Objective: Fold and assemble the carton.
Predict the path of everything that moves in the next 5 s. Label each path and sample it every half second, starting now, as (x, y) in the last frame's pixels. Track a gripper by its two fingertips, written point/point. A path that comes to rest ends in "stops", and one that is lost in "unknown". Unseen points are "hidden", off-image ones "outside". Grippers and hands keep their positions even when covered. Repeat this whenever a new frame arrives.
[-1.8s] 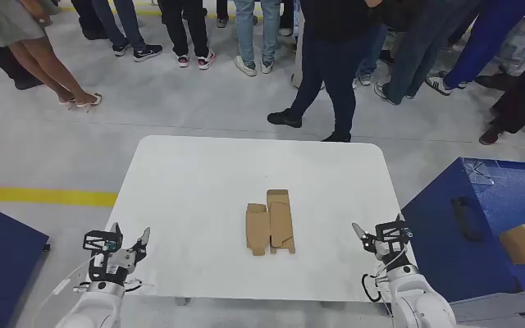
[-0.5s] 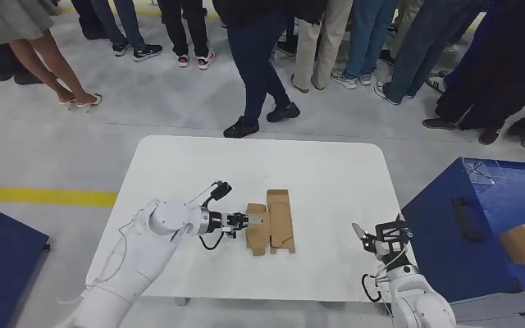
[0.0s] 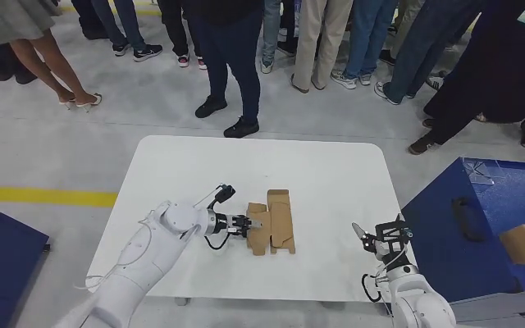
brown cardboard carton: (271, 223) (280, 218) (277, 211) (277, 213) (281, 218) (287, 224) (294, 222) (305, 217) (303, 207) (302, 209) (312, 178)
robot's left gripper: (249, 229)/(263, 223) (266, 217)/(266, 217) (256, 214)/(256, 214) (255, 220)/(255, 220) (257, 226)/(257, 226) (264, 227)/(264, 227) (266, 227)/(265, 226) (218, 218)/(205, 203) stops
robot's right gripper: (350, 225)/(398, 216) (350, 225)/(398, 216) (350, 225)/(398, 216) (348, 226)/(395, 216) (358, 227)/(353, 238) (322, 226)/(314, 238) (307, 228)/(307, 228) (326, 216)/(326, 216) (322, 214)/(321, 214) (322, 227)/(321, 226) (348, 183)/(347, 184)

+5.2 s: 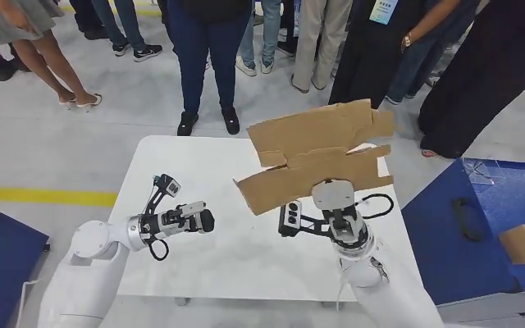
brown cardboard carton: (316, 154) (353, 131) (344, 174) (343, 147) (338, 130) (322, 135) (300, 149) (276, 168) (250, 190) (293, 186) (315, 179)
robot's right gripper: (327, 175)/(327, 176) (356, 156)/(355, 157) (358, 190)/(356, 190) (359, 182)/(358, 182) (335, 163)/(334, 162) (340, 161)/(340, 160) (293, 173)/(293, 172) (290, 179)/(290, 177) (278, 175)/(278, 175) (304, 188)/(305, 188) (309, 185)/(309, 184)

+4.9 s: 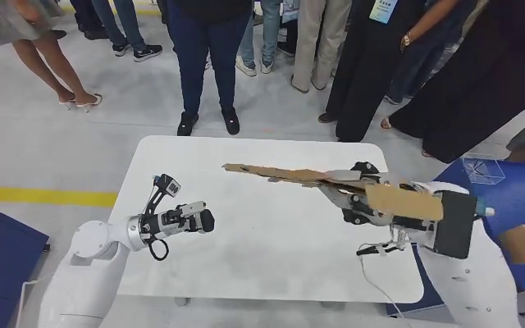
brown cardboard carton: (328, 182) (277, 177) (283, 208) (275, 220) (270, 223) (264, 225) (260, 223) (260, 222) (266, 231) (271, 234) (275, 230)
robot's left gripper: (216, 219)/(202, 203) (216, 219)/(202, 203) (194, 189)/(175, 185) (233, 208)/(225, 220) (249, 222)/(249, 222) (241, 226)/(241, 226) (235, 221)/(235, 221) (236, 223)/(236, 223) (245, 235)/(244, 235) (250, 239)/(250, 239) (249, 227)/(241, 245)
robot's right gripper: (317, 185)/(318, 184) (295, 205)/(294, 205) (302, 223)/(302, 223) (292, 233)/(292, 233) (287, 233)/(287, 233) (306, 244)/(295, 211) (345, 223)/(349, 165) (346, 221)/(348, 165) (342, 169)/(315, 198) (301, 189)/(300, 191) (300, 189)/(300, 190)

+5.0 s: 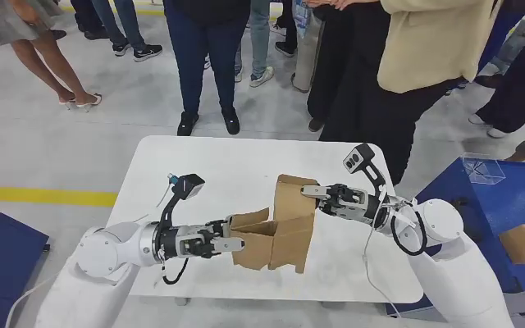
brown cardboard carton: (275, 230) (274, 223) (291, 218) (297, 216) (298, 209) (298, 201) (297, 197) (295, 194) (293, 192) (288, 194) (282, 196)
robot's left gripper: (249, 227)/(241, 245) (241, 219)/(235, 258) (273, 244)/(269, 323) (296, 229)/(301, 299) (288, 223)/(296, 290) (275, 223)/(284, 292) (242, 181)/(269, 250) (236, 169)/(277, 226) (240, 161)/(285, 222) (230, 158)/(278, 219) (235, 161)/(281, 220)
robot's right gripper: (300, 189)/(300, 190) (300, 184)/(300, 184) (298, 175)/(298, 176) (293, 186)/(293, 187) (304, 173)/(303, 174) (313, 163)/(313, 163) (325, 142)/(325, 142) (306, 157)/(306, 157) (299, 166)/(299, 167) (299, 164)/(299, 165) (294, 171)/(294, 171)

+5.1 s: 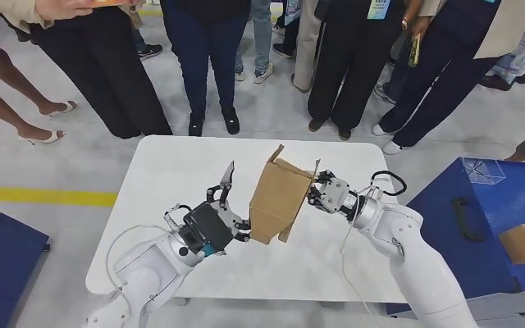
brown cardboard carton: (281, 196) (284, 197) (279, 198) (246, 174) (265, 193) (275, 206) (280, 213) (287, 215) (292, 210) (298, 201) (302, 202)
robot's left gripper: (237, 161)/(280, 219) (261, 185)/(263, 187) (262, 186)/(262, 186) (229, 158)/(229, 158) (249, 170)/(249, 170) (262, 188)/(262, 187) (271, 197)/(271, 197) (278, 204)/(278, 204) (272, 202)/(272, 197) (247, 194)/(247, 181) (241, 195)/(251, 191)
robot's right gripper: (293, 171)/(293, 171) (289, 173)/(288, 174) (306, 154)/(280, 200) (364, 129)/(323, 176) (368, 169)/(322, 191) (342, 197)/(309, 205) (316, 211)/(301, 213) (305, 209)/(300, 211) (301, 201)/(301, 201) (312, 186)/(312, 186) (311, 194)/(311, 194)

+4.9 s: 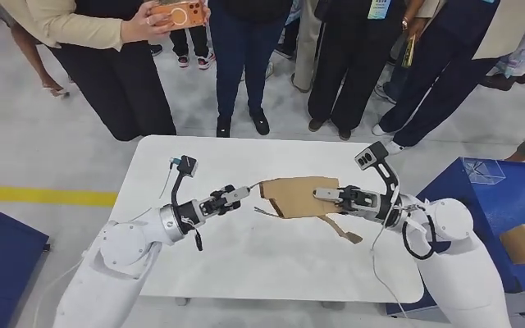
brown cardboard carton: (302, 200) (300, 208) (299, 212) (306, 197) (309, 198) (310, 189) (308, 192) (305, 207) (316, 198) (317, 199) (312, 210)
robot's left gripper: (240, 194)/(248, 189) (244, 201)/(261, 198) (255, 203)/(272, 205) (248, 203)/(265, 202) (248, 202)/(266, 198) (245, 196)/(258, 190) (254, 204)/(270, 209) (264, 210)/(284, 211) (262, 201)/(278, 204) (246, 202)/(262, 203) (257, 207)/(278, 207)
robot's right gripper: (312, 192)/(312, 192) (310, 197)/(309, 198) (301, 208)/(301, 208) (318, 188)/(318, 188) (323, 187)/(323, 187) (326, 178)/(326, 179) (319, 185)/(318, 185) (318, 196)/(318, 196) (328, 178)/(327, 179) (325, 181)/(325, 181) (321, 195)/(320, 195)

